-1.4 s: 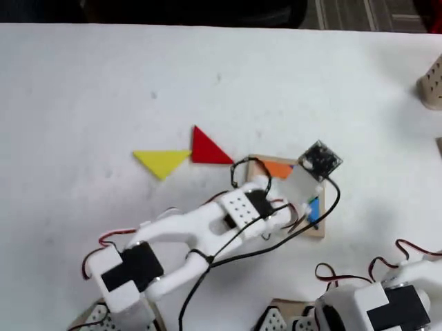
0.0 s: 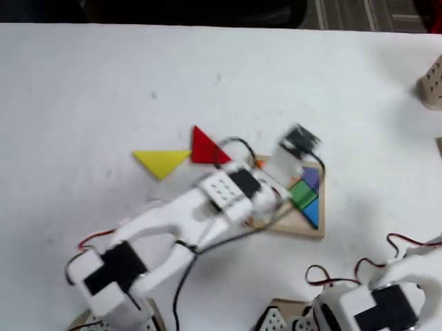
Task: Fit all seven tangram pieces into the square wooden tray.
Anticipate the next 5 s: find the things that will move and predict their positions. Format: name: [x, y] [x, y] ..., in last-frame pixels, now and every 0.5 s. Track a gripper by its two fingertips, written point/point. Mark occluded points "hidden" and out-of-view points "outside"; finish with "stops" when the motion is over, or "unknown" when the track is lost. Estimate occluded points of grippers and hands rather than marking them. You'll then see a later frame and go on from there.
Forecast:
square wooden tray: [285, 196] [285, 196] [285, 196] [283, 196] [278, 203] [269, 204] [260, 205] [257, 205] stops
large red triangle: [208, 150] [208, 150] [208, 150] [208, 150] [208, 150] [206, 149] [204, 148] [202, 147] [201, 147] stops
orange parallelogram: [278, 170] [278, 170] [278, 170] [277, 170] [274, 178] [266, 179] [257, 179] [253, 179] stops
purple triangle: [309, 177] [309, 177] [309, 177] [309, 177] [305, 187] [296, 189] [287, 190] [285, 190] hidden hidden [285, 190]
small brown triangle: [284, 183] [284, 183] [284, 183] [283, 184] [278, 191] [269, 193] [260, 192] [257, 192] stops
green square: [301, 195] [301, 195] [301, 195] [301, 196] [295, 204] [286, 206] [276, 206] [273, 206] [272, 206] hidden hidden
small blue triangle: [313, 213] [313, 213] [313, 213] [312, 214] [305, 224] [295, 226] [285, 227] [281, 227] hidden hidden [280, 227]
left gripper: [275, 188]/[270, 182] [197, 186]/[192, 183] [120, 185]/[113, 185] [104, 184]/[97, 184] [104, 183]/[97, 183] [105, 184]/[98, 184] [105, 185]/[98, 185] [98, 184]/[91, 184] [93, 183]/[86, 183] stops
right gripper: outside outside [334, 165]/[340, 167] [325, 164]/[332, 165] [312, 169]/[318, 169] [306, 185]/[312, 185] [302, 203]/[308, 203] [292, 195]/[298, 194] [242, 159]/[248, 157] [216, 147]/[222, 143] [201, 145]/[207, 141]

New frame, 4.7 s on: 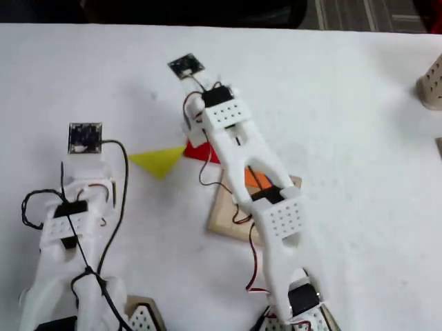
square wooden tray: [256, 205] [256, 205] [256, 205] [258, 205] [258, 205] [258, 205] [258, 205] [258, 205] [260, 207] [272, 212] [274, 212]
large red triangle: [201, 147] [195, 146] [189, 183] hidden hidden hidden [194, 193] [194, 193] hidden hidden [203, 208]
orange parallelogram: [253, 179] [253, 179] [253, 179] [255, 181] [255, 181] [255, 181] [255, 181] [255, 181] [256, 182] [261, 186] [262, 187]
purple triangle: hidden [285, 190] [285, 190] [286, 190] [286, 190] [286, 190] [286, 190] [286, 190] [287, 189] [293, 189] [294, 188]
small brown triangle: [256, 192] [256, 192] hidden [259, 194] [259, 194] [259, 194] [259, 194] [259, 194] [261, 195] [270, 200] [271, 201]
green square: hidden hidden [272, 206] [276, 207] [276, 207] [276, 207] [276, 207] [276, 207] [278, 207] [289, 208] [290, 208]
small blue triangle: hidden [280, 227] hidden hidden hidden hidden [285, 227] [285, 227] [288, 226] [302, 225] [305, 225]
right gripper: [206, 141]/[212, 138] [198, 147]/[204, 143] [187, 181]/[193, 177] [190, 199]/[195, 194] [187, 201]/[193, 196] [184, 203]/[190, 197] [182, 204]/[189, 197] [182, 204]/[189, 197] [184, 206]/[205, 188] [193, 213]/[223, 187] [197, 211]/[229, 186]

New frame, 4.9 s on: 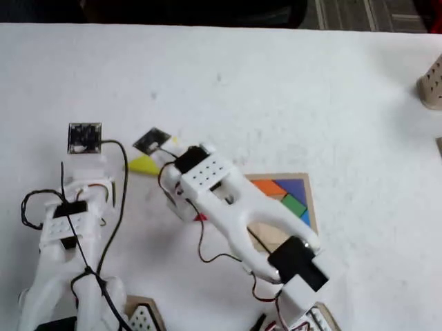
large red triangle: [203, 208] [202, 208] [200, 208] hidden hidden hidden hidden hidden hidden hidden [169, 197]
left gripper: [93, 183]/[86, 183] [93, 183]/[86, 183] [93, 183]/[86, 183] [93, 184]/[86, 184] [93, 184]/[86, 184] [93, 184]/[86, 184] [93, 184]/[86, 184] [93, 184]/[86, 184] [93, 184]/[86, 184] [87, 184]/[80, 184] [82, 183]/[76, 183]
right gripper: [196, 212]/[228, 186] [200, 210]/[230, 187] [192, 218]/[223, 194] [186, 221]/[214, 195] [185, 218]/[214, 194] [184, 215]/[215, 192] [182, 211]/[214, 190] [165, 219]/[195, 196] [168, 212]/[198, 190] [156, 205]/[185, 185] [149, 202]/[178, 182]

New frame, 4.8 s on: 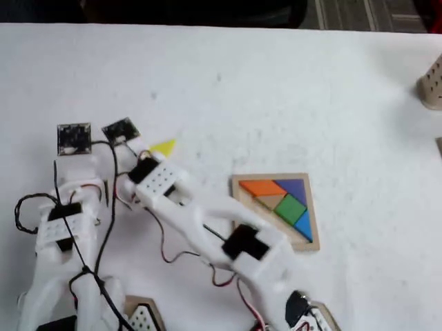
large red triangle: hidden [169, 197] [174, 195] hidden hidden hidden [191, 183] [207, 178] [217, 174] [227, 175] [259, 183]
right gripper: [149, 201]/[178, 181] [155, 199]/[183, 181] [168, 201]/[195, 183] [162, 196]/[194, 181] [161, 193]/[188, 180] [167, 188]/[183, 180] [181, 182]/[190, 178] [202, 172]/[210, 169] [215, 167]/[222, 165] [225, 169]/[232, 167] [256, 177]/[263, 176]

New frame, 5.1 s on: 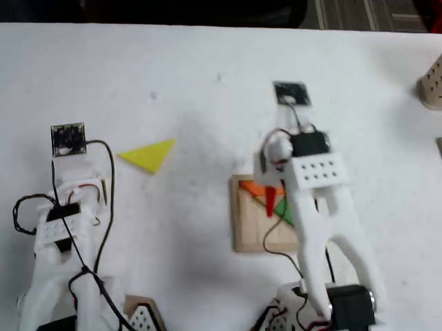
large red triangle: [271, 187] [270, 213] [252, 223] [244, 217] [245, 212] [249, 212] [250, 214] [251, 219] [252, 225] stops
right gripper: [268, 180]/[276, 179] [266, 206]/[274, 206] [249, 216]/[256, 215] [242, 216]/[254, 214] [244, 214]/[258, 211] [256, 211]/[265, 209] [261, 210]/[269, 209] [257, 212]/[264, 210] [253, 214]/[260, 212] [253, 193]/[260, 192] [282, 166]/[288, 166]

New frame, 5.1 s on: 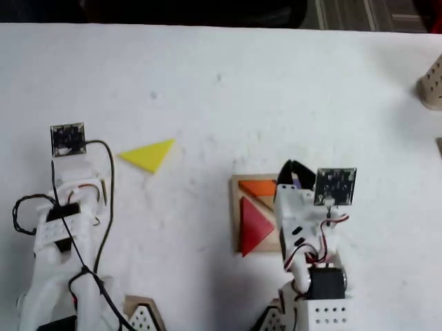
large red triangle: [253, 227] [253, 227] [253, 227] [253, 227] [253, 227] [253, 227] [252, 225] [252, 221] [251, 216] [251, 214] hidden
left gripper: [81, 183]/[74, 183] [85, 183]/[78, 183] [92, 183]/[86, 183] [97, 184]/[91, 184] [100, 184]/[93, 184] stops
right gripper: [289, 161]/[295, 161] [294, 183]/[300, 183] [295, 200]/[302, 200] [293, 211]/[299, 211] [289, 220]/[295, 219] [275, 229]/[281, 226] [260, 232]/[265, 228] [259, 228]/[264, 223] [257, 223]/[263, 219] [253, 220]/[259, 216] [247, 221]/[253, 217]

